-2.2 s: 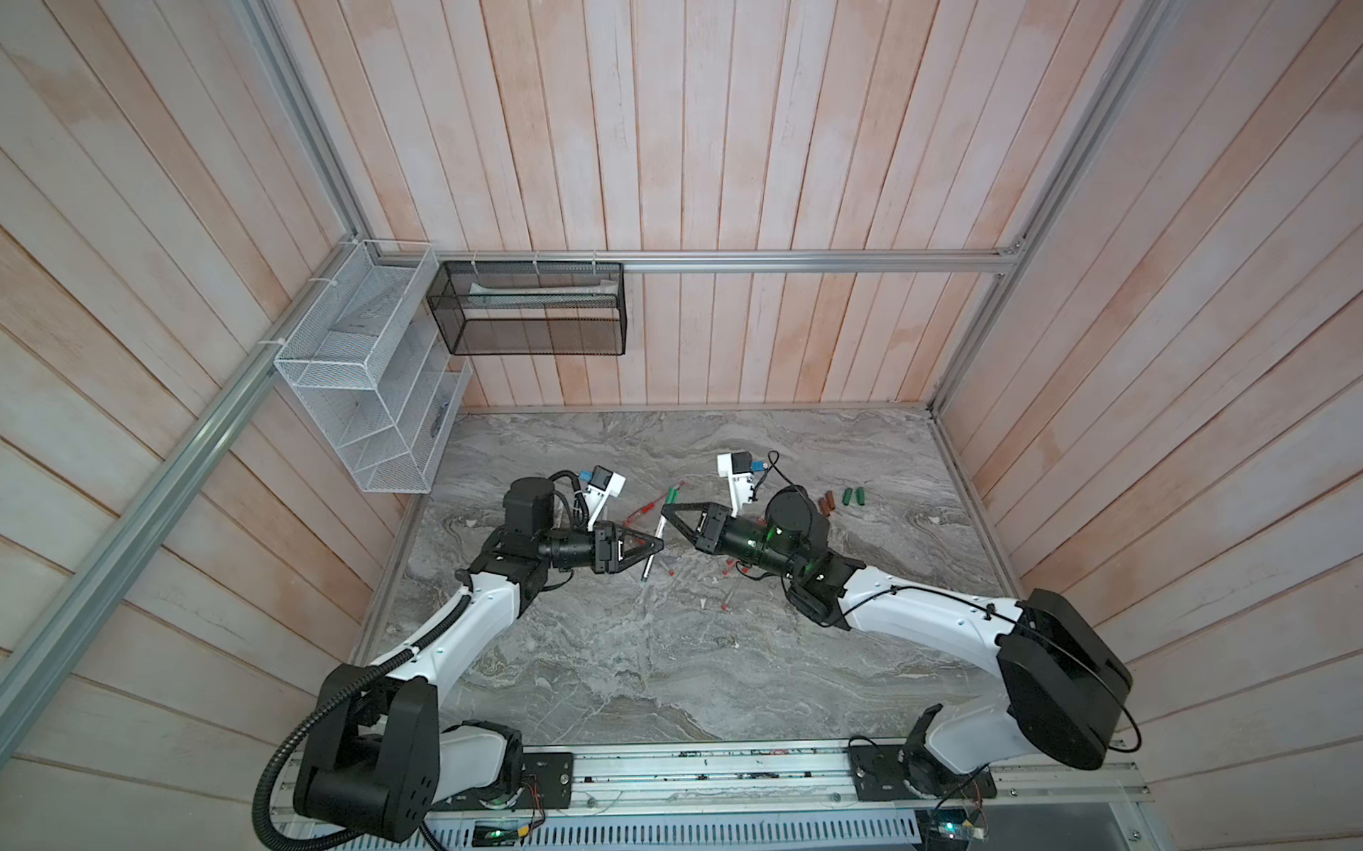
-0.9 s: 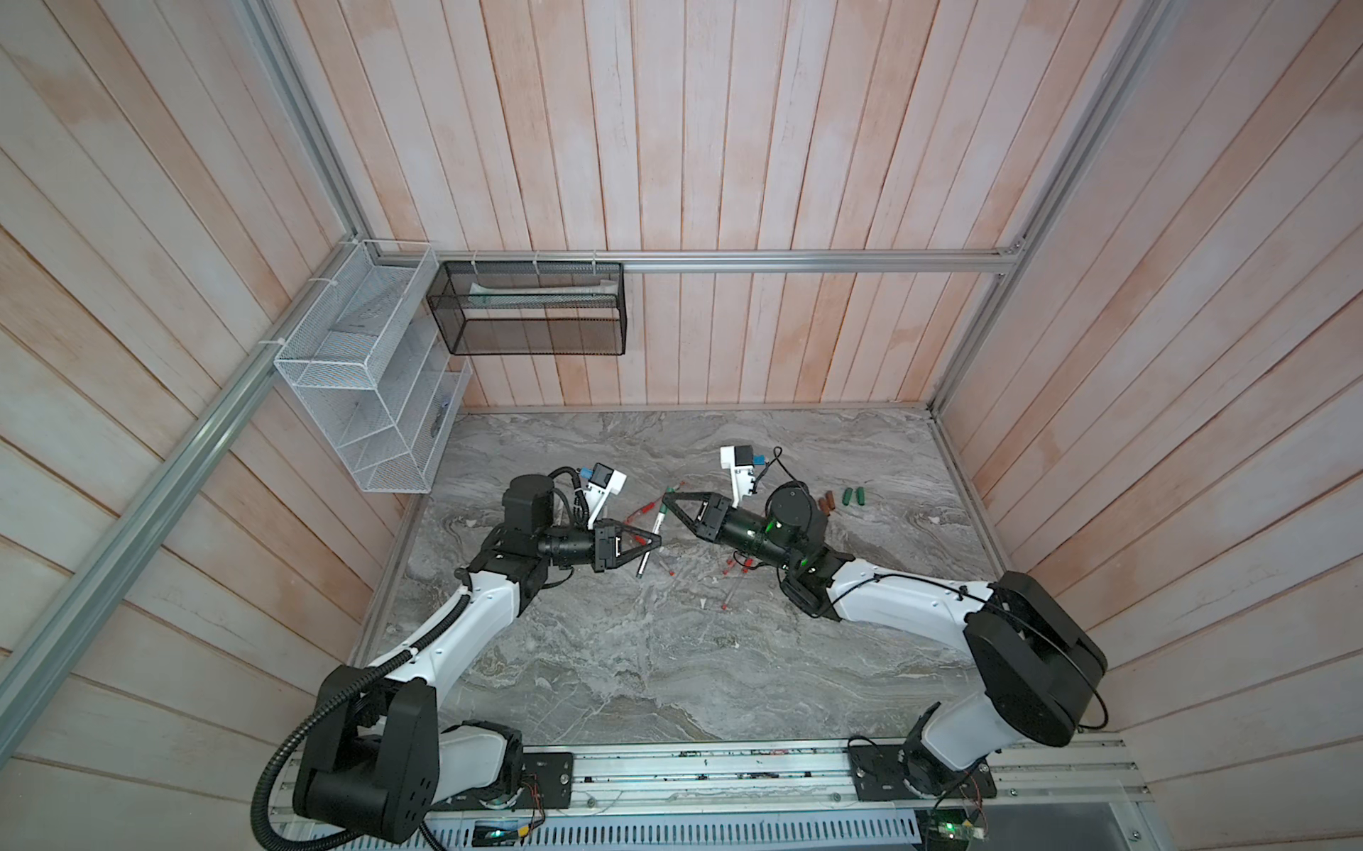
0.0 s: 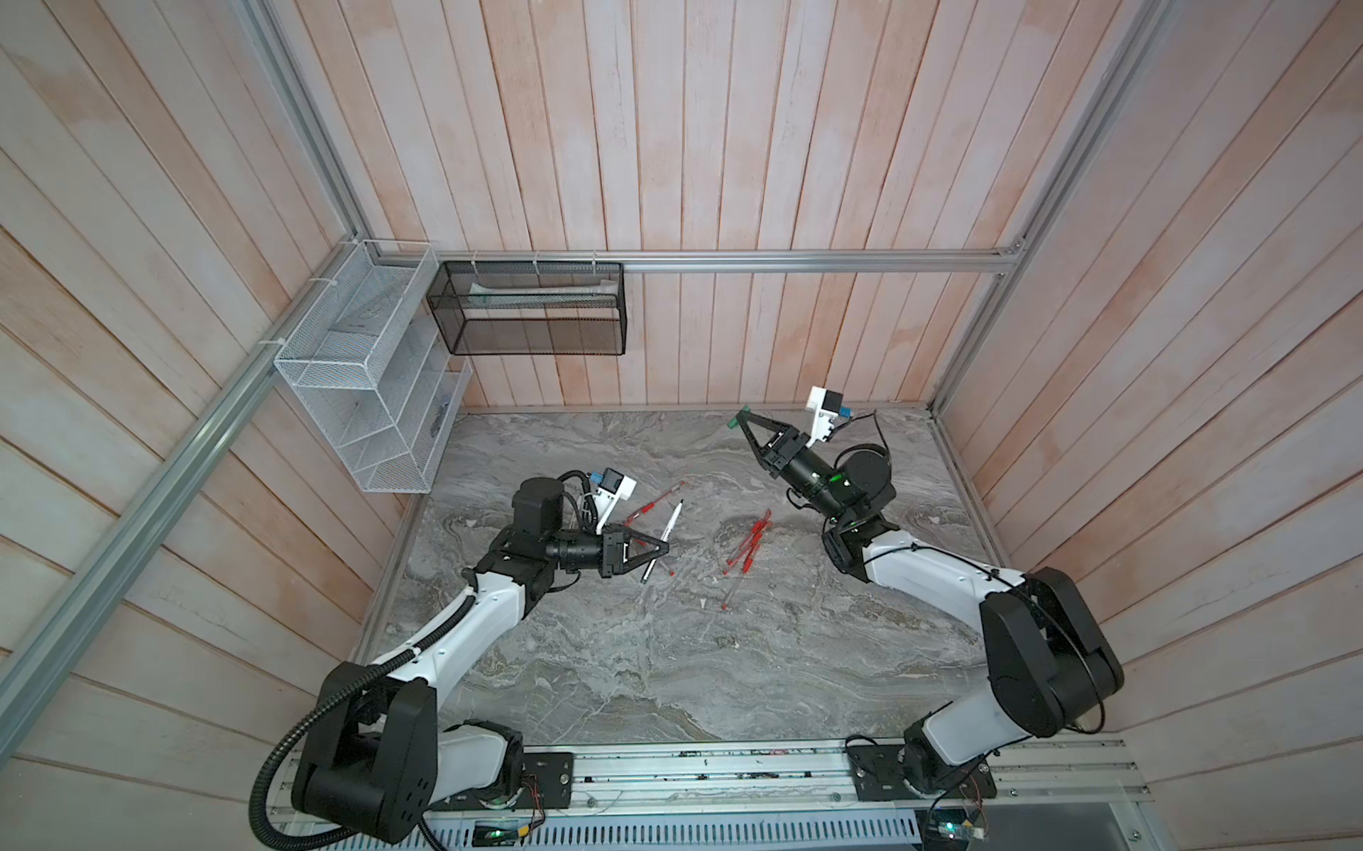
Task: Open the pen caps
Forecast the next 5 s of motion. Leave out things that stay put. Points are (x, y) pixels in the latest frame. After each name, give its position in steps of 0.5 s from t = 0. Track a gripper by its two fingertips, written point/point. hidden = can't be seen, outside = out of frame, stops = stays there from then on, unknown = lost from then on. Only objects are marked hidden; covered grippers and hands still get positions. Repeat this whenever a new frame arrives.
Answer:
white marker: (662, 540) (627, 523) (602, 517) (594, 528) stops
green marker cap: (737, 419) (779, 435) (820, 454) (855, 473) (866, 476) (870, 475) (874, 475) (877, 474) (877, 457) hidden hidden
robot's left gripper: (666, 547)/(667, 548) (630, 516)/(633, 517) (596, 519)/(600, 519) (591, 529)/(595, 529) (588, 535)/(592, 535) (590, 534)/(594, 534) (586, 534)/(594, 534) (582, 516)/(600, 515) (568, 505)/(607, 512) (532, 495)/(576, 500) (533, 496)/(578, 501)
robot's right gripper: (739, 415)/(739, 416) (789, 428)/(790, 429) (826, 451)/(828, 452) (860, 474)/(863, 475) (861, 483)/(865, 484) (864, 481)/(868, 481) (870, 478)/(873, 479) (870, 477)/(874, 478) (886, 455)/(890, 456) (908, 468)/(912, 469) (896, 489)/(899, 490)

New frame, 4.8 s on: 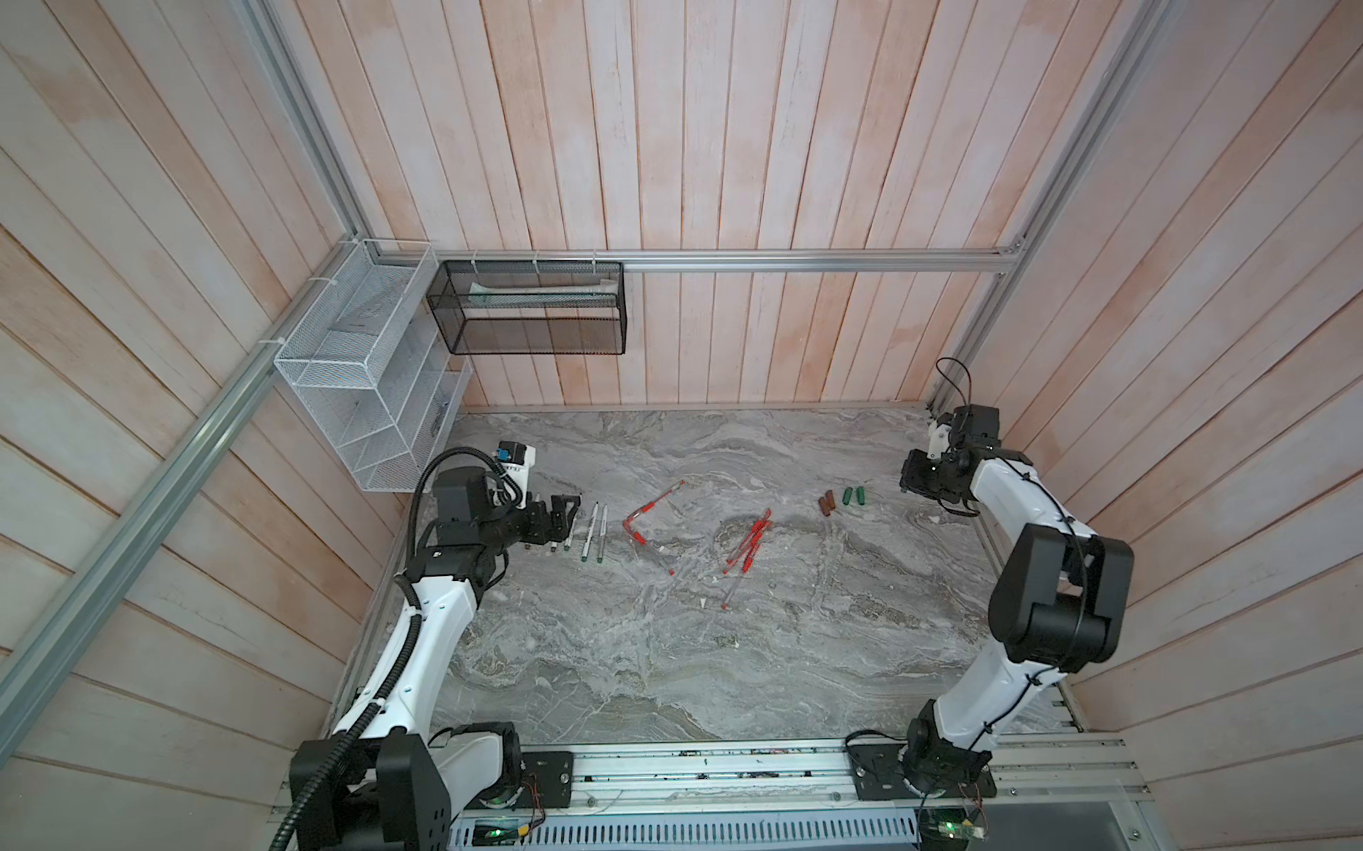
robot's right gripper: (904, 480)/(907, 482) (890, 493)/(893, 494) (877, 497)/(880, 498) (869, 493)/(875, 495) (874, 484)/(887, 488) (838, 508)/(856, 513) (772, 535)/(791, 539) (749, 552)/(767, 554) stops

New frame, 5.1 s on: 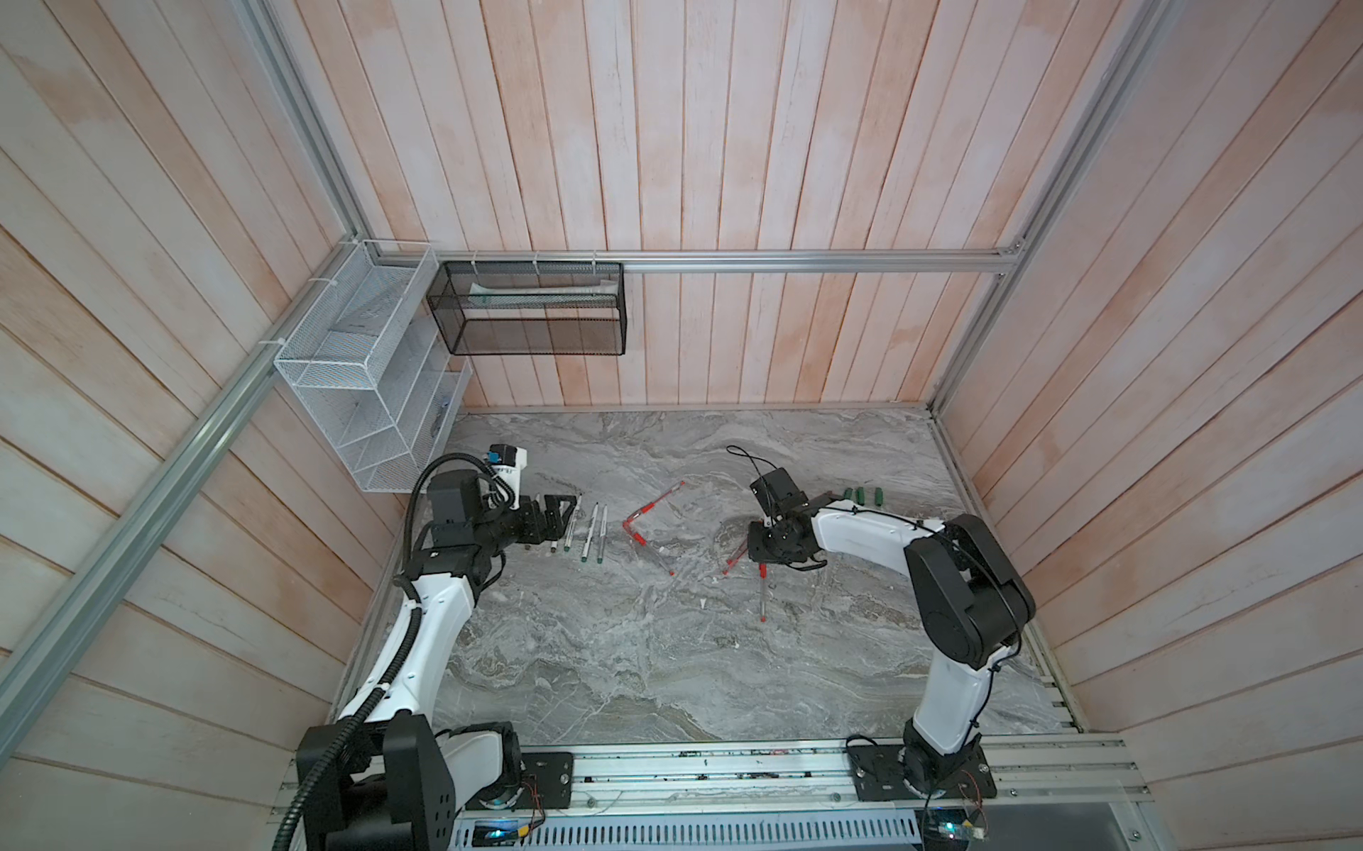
red pen with clear barrel: (762, 585) (773, 577) (735, 559) (698, 541) (667, 529) (647, 528) (647, 528) (647, 531) (655, 542) (641, 552) (577, 538)
translucent red pen cap: hidden hidden hidden hidden (674, 484) (656, 483) (655, 485) (654, 487) (675, 461) (727, 429) (777, 449)
robot's left gripper: (531, 499)/(575, 501) (534, 500)/(576, 501) (567, 498)/(597, 499) (614, 520)/(628, 520) (646, 530)/(654, 530) (652, 530)/(656, 531) (655, 532)/(656, 532) (655, 534)/(656, 534) (661, 541)/(662, 541) (657, 560)/(659, 560) (582, 544)/(585, 544)
robot's right gripper: (758, 553)/(765, 553) (769, 538)/(772, 538) (762, 501)/(764, 502) (711, 485)/(712, 486) (667, 481)/(668, 482) (656, 479)/(657, 480) (654, 480)/(655, 481) (650, 486)/(651, 487) (660, 479)/(661, 480) (707, 433)/(708, 434) (774, 452)/(775, 453)

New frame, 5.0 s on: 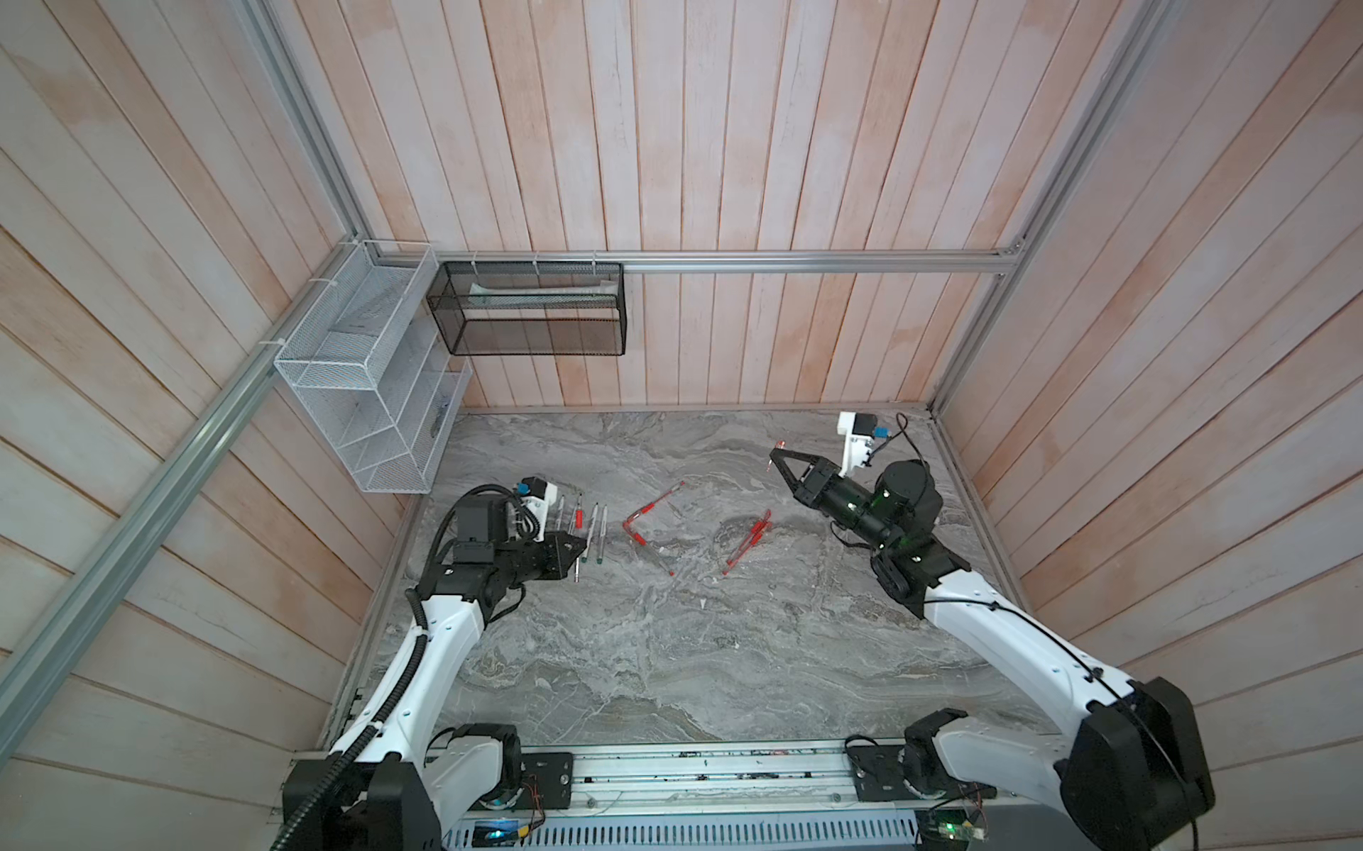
red pen with clear barrel: (577, 538) (544, 539) (511, 540) (495, 531) (486, 529) (477, 528) (477, 528) hidden hidden hidden hidden
translucent red pen cap: (777, 449) (813, 477) (849, 505) (856, 516) (856, 529) (856, 543) (858, 550) (852, 553) (845, 546) (839, 536) (838, 535)
robot's left gripper: (582, 544)/(585, 544) (537, 546)/(540, 545) (533, 555)/(536, 554) (499, 525)/(503, 525) (500, 531)/(503, 531) (483, 528)/(492, 528) (472, 525)/(493, 526) (459, 482)/(503, 486) (501, 503)/(553, 507) (515, 503)/(564, 509) (518, 503)/(567, 509)
robot's right gripper: (774, 452)/(775, 453) (833, 487)/(835, 488) (851, 510)/(854, 511) (854, 521)/(856, 523) (852, 537)/(855, 538) (854, 547)/(857, 549) (856, 554)/(859, 555) (853, 559)/(856, 561) (846, 538)/(849, 539) (840, 535)/(843, 537) (832, 533)/(845, 537)

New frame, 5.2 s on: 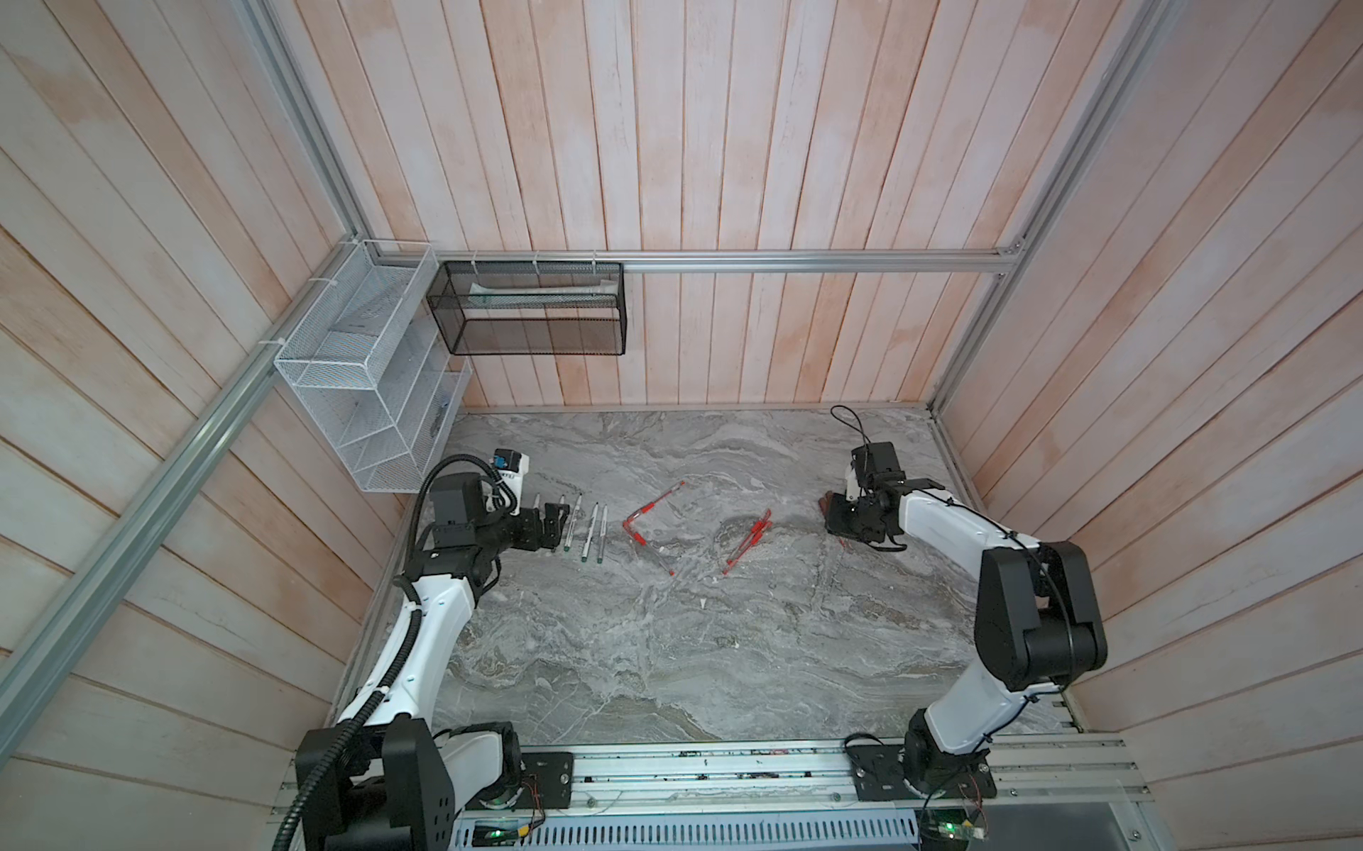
red pen with clear barrel: (743, 549) (743, 549) (743, 549) (754, 556) (764, 564) (773, 572) (774, 575) (776, 577) (775, 566) (771, 540) (716, 532)
translucent red pen cap: (762, 523) (762, 523) hidden hidden hidden hidden hidden hidden hidden hidden (720, 489)
robot's left gripper: (519, 503)/(567, 510) (521, 504)/(569, 509) (521, 503)/(569, 509) (522, 504)/(569, 509) (523, 505)/(570, 509) (522, 504)/(569, 508) (522, 503)/(569, 508) (520, 503)/(567, 507) (521, 503)/(568, 507) (540, 502)/(582, 507) (626, 524)/(645, 523)
robot's right gripper: (826, 525)/(840, 529) (773, 528)/(790, 533) (750, 528)/(768, 533) (755, 537)/(767, 539) (767, 546)/(782, 548) (765, 531)/(780, 532) (774, 540)/(785, 541) (771, 546)/(780, 547) (775, 546)/(779, 547) (770, 504)/(773, 505) (721, 489)/(722, 490)

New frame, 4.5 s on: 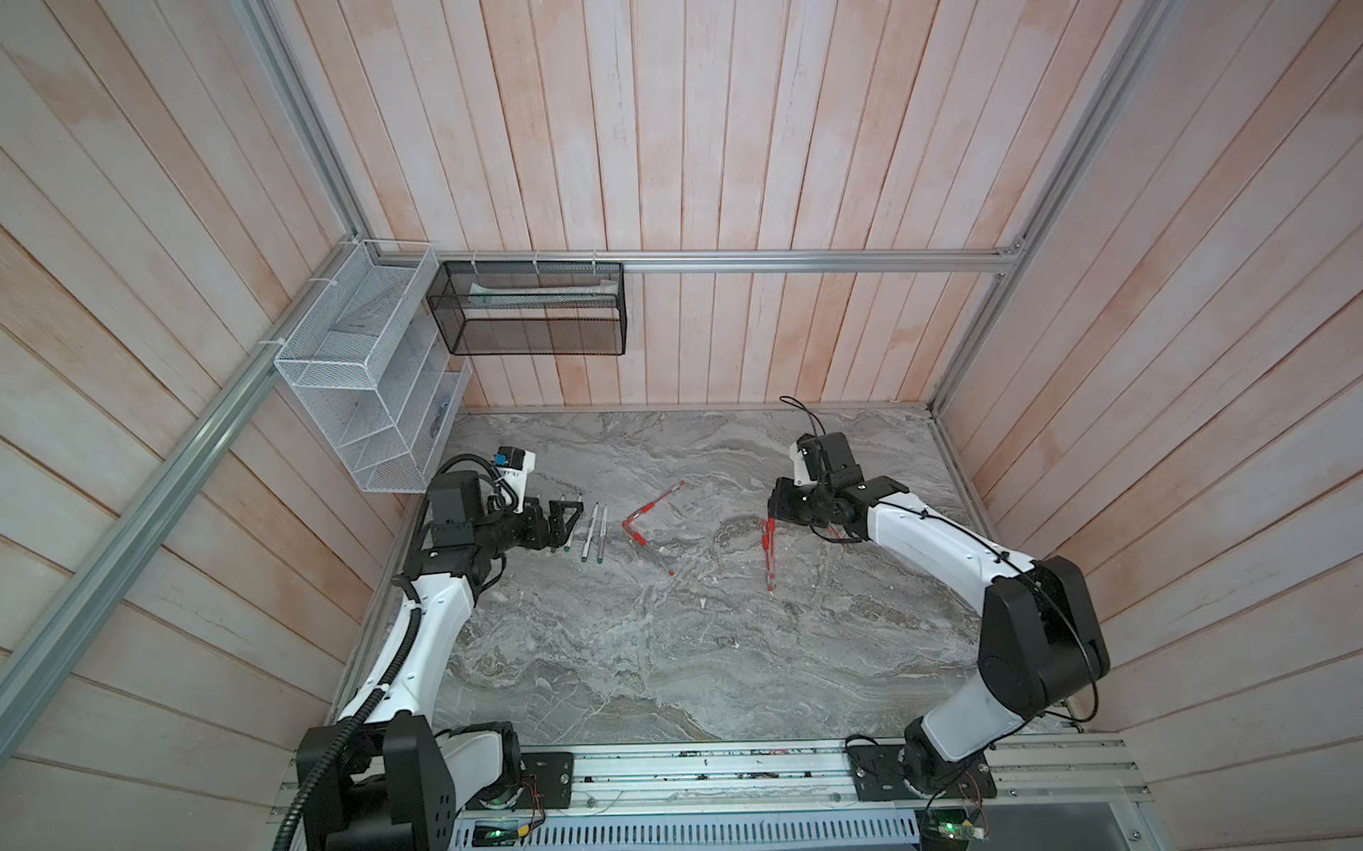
red pen with clear barrel: (771, 540) (716, 532) (681, 530) (672, 528) (669, 525) (669, 527) (671, 536) (677, 554) (654, 545) (613, 518) (550, 513)
translucent red pen cap: hidden (720, 489) (688, 483) (677, 485) (675, 483) (678, 484) (695, 477) (729, 454) (773, 435) (822, 419) (853, 448)
robot's left gripper: (540, 502)/(582, 507) (626, 524)/(645, 523) (657, 524)/(670, 525) (672, 527)/(677, 527) (676, 530)/(677, 530) (675, 533)/(676, 533) (680, 534)/(681, 535) (686, 533)/(687, 534) (686, 578)/(687, 579) (627, 523)/(629, 523) (544, 510)/(547, 510)
robot's right gripper: (769, 504)/(773, 505) (721, 489)/(722, 490) (689, 481)/(689, 482) (677, 483)/(678, 484) (675, 481)/(677, 485) (673, 482)/(674, 483) (691, 481)/(691, 483) (706, 480)/(706, 481) (792, 404)/(793, 406) (829, 406)/(830, 407) (867, 437)/(870, 438)

